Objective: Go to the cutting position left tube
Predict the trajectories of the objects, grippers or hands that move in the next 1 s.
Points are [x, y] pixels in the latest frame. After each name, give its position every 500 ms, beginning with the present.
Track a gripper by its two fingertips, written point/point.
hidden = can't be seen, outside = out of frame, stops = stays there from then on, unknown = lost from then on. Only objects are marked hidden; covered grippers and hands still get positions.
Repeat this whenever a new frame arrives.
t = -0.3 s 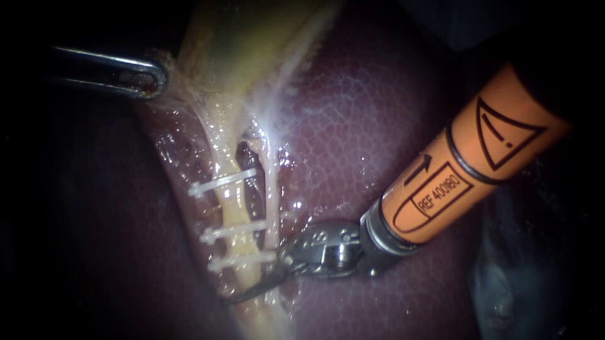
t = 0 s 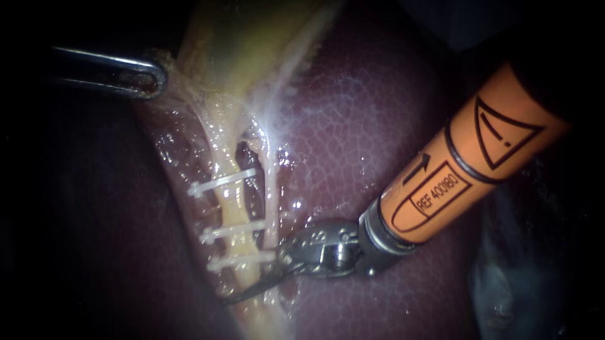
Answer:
right gripper: [221, 302]/[242, 263] [221, 261]/[241, 218] [211, 243]/[233, 200]

